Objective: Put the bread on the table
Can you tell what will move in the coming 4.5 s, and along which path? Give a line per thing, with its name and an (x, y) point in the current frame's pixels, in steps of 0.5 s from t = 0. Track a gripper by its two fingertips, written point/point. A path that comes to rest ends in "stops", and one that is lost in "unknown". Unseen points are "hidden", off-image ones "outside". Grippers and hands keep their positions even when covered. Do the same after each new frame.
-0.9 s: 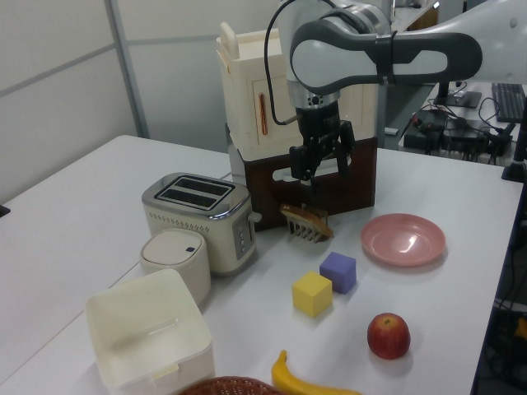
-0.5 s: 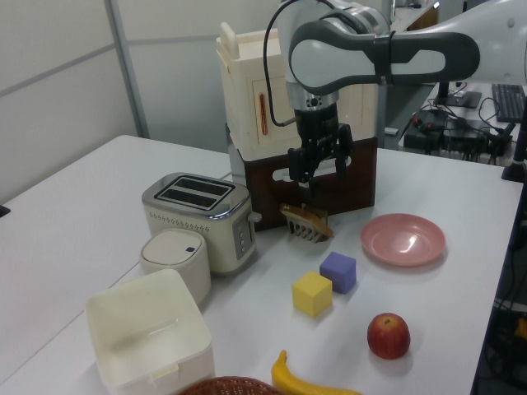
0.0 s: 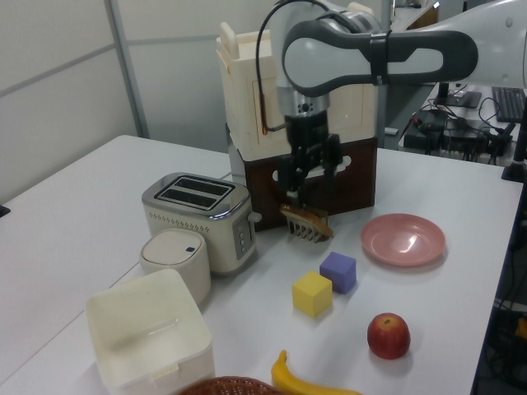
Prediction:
bread roll: hidden hidden hidden hidden hidden hidden (283, 302) (284, 304) (255, 326) (253, 328)
gripper: (331, 189)/(301, 207) (288, 244)/(256, 269) (263, 338)/(229, 375) outside outside (250, 385)/outside (291, 291)/(286, 296) (302, 279)/(284, 294) (307, 250)/(278, 274) (344, 176)/(315, 195)

